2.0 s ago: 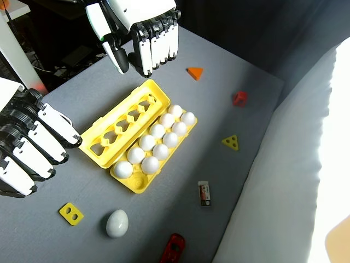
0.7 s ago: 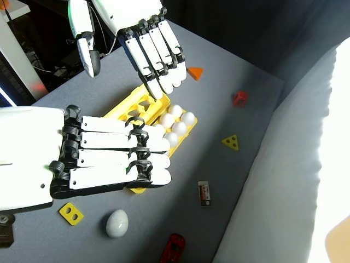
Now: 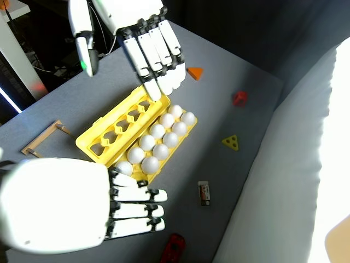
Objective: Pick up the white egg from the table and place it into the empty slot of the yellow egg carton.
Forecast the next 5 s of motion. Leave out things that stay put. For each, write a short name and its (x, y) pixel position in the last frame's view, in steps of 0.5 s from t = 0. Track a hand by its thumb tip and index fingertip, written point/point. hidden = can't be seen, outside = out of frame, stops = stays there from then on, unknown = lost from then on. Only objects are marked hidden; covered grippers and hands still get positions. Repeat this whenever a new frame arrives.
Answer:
left robot hand: (93, 178)/(145, 184) (118, 194)/(161, 203) (124, 202)/(162, 209) (121, 203)/(159, 208) (118, 205)/(155, 209) (117, 207)/(152, 211) (115, 210)/(149, 214) (114, 213)/(147, 218) (114, 212)/(138, 220) (116, 207)/(141, 216) (125, 169)/(149, 175)

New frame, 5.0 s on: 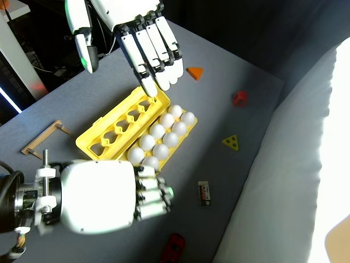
white egg: hidden (131, 157) (134, 163) (136, 165) (141, 166) (145, 168) (145, 169) (144, 167) hidden hidden hidden
left robot hand: (125, 169)/(149, 175) (120, 151)/(152, 160) (125, 157)/(153, 167) (128, 158)/(153, 169) (133, 159)/(156, 171) (138, 161)/(159, 173) (139, 161)/(159, 173) (138, 159)/(157, 171) (137, 158)/(159, 170) (136, 156)/(162, 169) (136, 155)/(166, 168)

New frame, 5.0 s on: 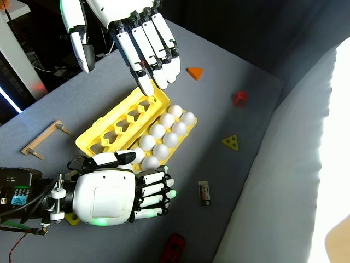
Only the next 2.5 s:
left robot hand: (136, 155)/(166, 168) (135, 159)/(168, 173) (86, 180)/(139, 196) (68, 159)/(105, 185) (67, 149)/(87, 160) (61, 144)/(76, 155)
right robot hand: (89, 72)/(150, 95) (86, 71)/(149, 95) (88, 71)/(149, 94) (87, 71)/(143, 94) (93, 70)/(130, 86) (103, 69)/(123, 70)

